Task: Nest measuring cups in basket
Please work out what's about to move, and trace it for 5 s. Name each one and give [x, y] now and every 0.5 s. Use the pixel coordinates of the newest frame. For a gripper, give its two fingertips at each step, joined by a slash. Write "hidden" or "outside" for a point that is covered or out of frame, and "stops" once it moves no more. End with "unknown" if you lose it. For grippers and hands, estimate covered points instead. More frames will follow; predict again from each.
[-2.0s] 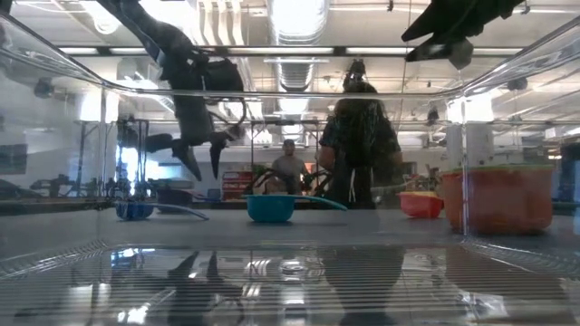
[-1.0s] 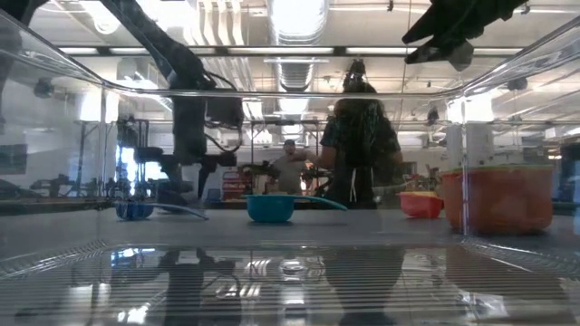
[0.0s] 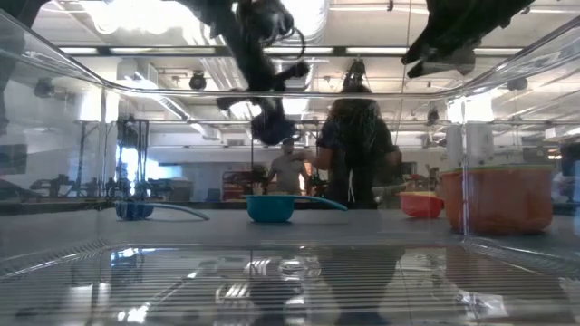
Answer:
purple measuring cup: [274, 129] [330, 122] [335, 127] [340, 133] [345, 136] [342, 139] [342, 133] [348, 114] [354, 94] [387, 87] [445, 100]
robot's left gripper: [282, 120]/[282, 120] [335, 109]/[335, 109] [353, 121]/[353, 121] [353, 121]/[353, 121] [354, 121]/[354, 121] [354, 121]/[354, 121] [332, 128]/[343, 119] [304, 94]/[320, 81] [281, 53]/[293, 42] [262, 56]/[268, 45] [234, 58]/[237, 49]
robot's right gripper: [402, 65]/[407, 76] [388, 72]/[396, 86] [394, 110]/[402, 127] [389, 129]/[397, 146] [369, 133]/[376, 145] [369, 135]/[369, 135] [372, 128]/[372, 128] [380, 87]/[380, 87] [400, 43]/[400, 43] [442, 37]/[442, 37] [515, 62]/[515, 62]

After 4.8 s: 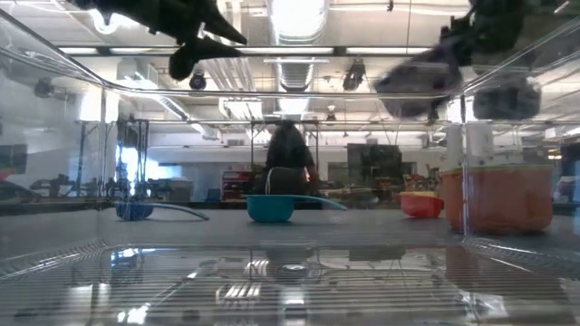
purple measuring cup: [419, 88] [485, 118] [498, 142] [489, 147] [498, 154] [502, 182] [503, 187] stops
robot's left gripper: [242, 54]/[246, 44] [234, 67]/[237, 59] [252, 68]/[255, 60] [253, 66]/[256, 58] [253, 65]/[256, 57] [254, 64]/[257, 56] [260, 76]/[263, 67] [272, 97]/[275, 90] [265, 70]/[268, 63] [237, 66]/[240, 59] [229, 55]/[232, 48]
robot's right gripper: [479, 30]/[479, 30] [541, 49]/[541, 49] [560, 86]/[560, 87] [546, 95]/[548, 102] [536, 53]/[544, 83] [545, 76]/[548, 99] [477, 105]/[477, 117] [446, 145]/[456, 147] [423, 169]/[449, 172] [396, 199]/[431, 201] [400, 200]/[420, 200]

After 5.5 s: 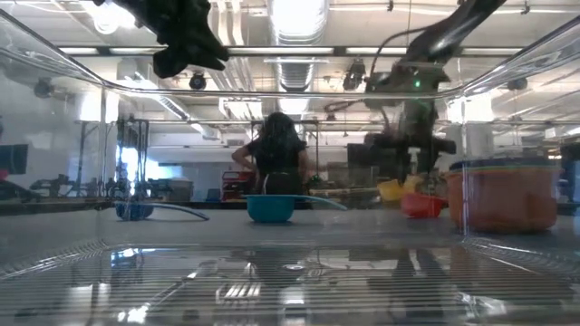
yellow measuring cup: [396, 189] [372, 119] [435, 54] [469, 101] [501, 137] [500, 158] [502, 180] stops
robot's left gripper: [223, 68]/[226, 61] [229, 63]/[231, 56] [237, 64]/[240, 57] [241, 64]/[244, 56] stops
robot's right gripper: [403, 185]/[414, 185] [397, 116]/[402, 121] [498, 58]/[487, 69] [536, 100]/[513, 106] [573, 130]/[538, 136] [569, 126]/[531, 135] [506, 119]/[483, 123] [466, 137]/[456, 140] [462, 166]/[452, 170] [445, 175]/[445, 177] [452, 186]/[449, 190]

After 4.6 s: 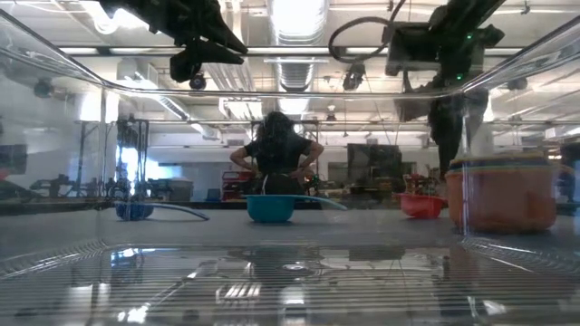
teal measuring cup: [275, 207] [275, 207] [275, 207] [275, 207] [275, 207] [275, 207] [286, 199] [326, 129] [426, 105] [503, 139] [500, 163]
robot's left gripper: [243, 61]/[246, 53] [242, 64]/[245, 56] [238, 51]/[241, 42] [203, 33]/[205, 25] [184, 60]/[187, 52] [183, 73]/[185, 65] [184, 76]/[186, 67] [193, 78]/[195, 69] [203, 80]/[206, 72] [209, 87]/[212, 78] [213, 89]/[216, 81]
robot's right gripper: [447, 176]/[447, 179] [447, 186]/[445, 190] [374, 150]/[381, 160] [319, 175]/[327, 182] [306, 194]/[316, 199] [310, 213]/[319, 214] [326, 200]/[328, 201] [371, 132]/[366, 137] [476, 108]/[460, 117] [570, 141]/[540, 148] [566, 139]/[530, 149]

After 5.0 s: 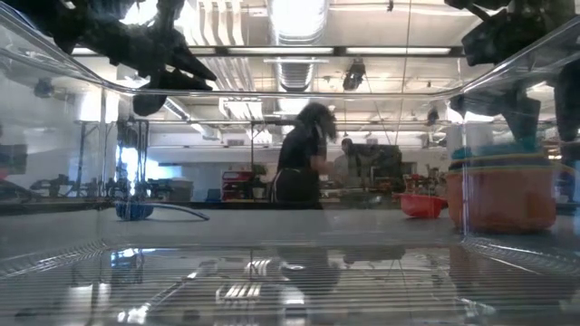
teal measuring cup: [500, 163] [501, 168] [502, 173] stops
red measuring cup: [423, 206] [423, 206] [423, 206] [423, 206] [423, 206] [423, 206] [410, 187] [428, 184] [447, 149] [465, 114] [479, 91]
robot's left gripper: [213, 89]/[216, 81] [213, 89]/[216, 81] [217, 87]/[220, 78] [222, 89]/[225, 80] [223, 88]/[226, 79] [223, 88]/[226, 79] [225, 97]/[228, 88] stops
robot's right gripper: [566, 139]/[530, 149] [517, 150]/[493, 152] [472, 155]/[468, 158] [464, 172]/[465, 177] [453, 198]/[456, 201] [457, 219]/[458, 217] [444, 191]/[444, 192] [460, 142]/[460, 142] [462, 149]/[462, 149] [478, 66]/[478, 66] [535, 47]/[534, 47]

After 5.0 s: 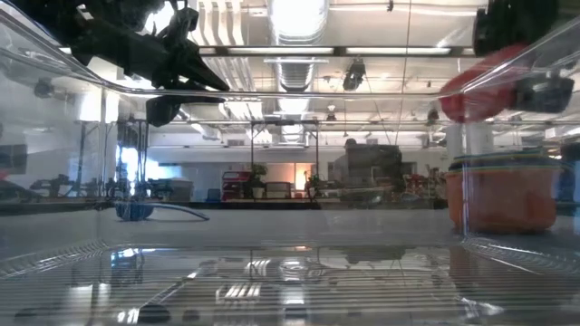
red measuring cup: [479, 91] [494, 129] [500, 144] [501, 160] [501, 167] stops
blue measuring cup: [141, 211] [141, 211] [141, 211] [141, 211] [141, 211] [141, 211] [162, 194] [196, 167] [231, 139] [256, 131] [258, 141]
robot's left gripper: [226, 99]/[229, 91] [226, 99]/[229, 91] [226, 99]/[229, 91] [226, 98]/[228, 89] [183, 146]/[188, 139] [127, 186]/[139, 180] [111, 212]/[121, 211] [126, 216]/[126, 216] [209, 147]/[209, 147] [242, 141]/[242, 141] [244, 150]/[244, 150]
robot's right gripper: [535, 47]/[534, 47] [556, 86]/[556, 86] outside outside [574, 107]/[567, 134] [560, 127]/[554, 149] [556, 131]/[551, 152] [549, 134]/[544, 153] [439, 109]/[434, 120] [360, 128]/[359, 130] [296, 128]/[298, 135]

